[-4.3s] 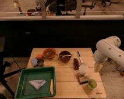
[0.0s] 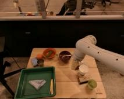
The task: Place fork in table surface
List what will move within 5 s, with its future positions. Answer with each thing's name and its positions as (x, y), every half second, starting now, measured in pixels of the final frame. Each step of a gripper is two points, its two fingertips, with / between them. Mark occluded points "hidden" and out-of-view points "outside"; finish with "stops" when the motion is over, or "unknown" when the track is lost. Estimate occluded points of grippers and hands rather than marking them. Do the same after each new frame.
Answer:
robot's right gripper: (72, 69)/(74, 56) (68, 70)/(70, 58) (64, 70)/(67, 57) (67, 67)/(68, 54) (67, 64)/(67, 51) (66, 62)/(65, 49) (64, 61)/(64, 49) (64, 60)/(64, 49) (64, 60)/(64, 49) (63, 59)/(64, 48) (63, 58)/(64, 48)

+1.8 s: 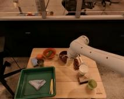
robot's right gripper: (67, 65)/(67, 52) (66, 62)/(66, 50) (65, 61)/(64, 49) (64, 60)/(64, 49) (63, 60)/(63, 49) (63, 59)/(63, 48) (63, 59)/(64, 48) (63, 58)/(64, 48) (63, 58)/(64, 47) (63, 58)/(64, 48) (64, 58)/(64, 49)

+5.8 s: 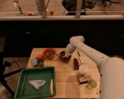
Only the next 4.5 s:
robot's right gripper: (65, 58)/(65, 51) (65, 59)/(65, 49) (65, 58)/(65, 50) (66, 59)/(65, 50) (65, 59)/(65, 51) (65, 58)/(65, 52) (65, 58)/(65, 52) (65, 59)/(65, 52) (65, 57)/(64, 53) (64, 55)/(64, 54)

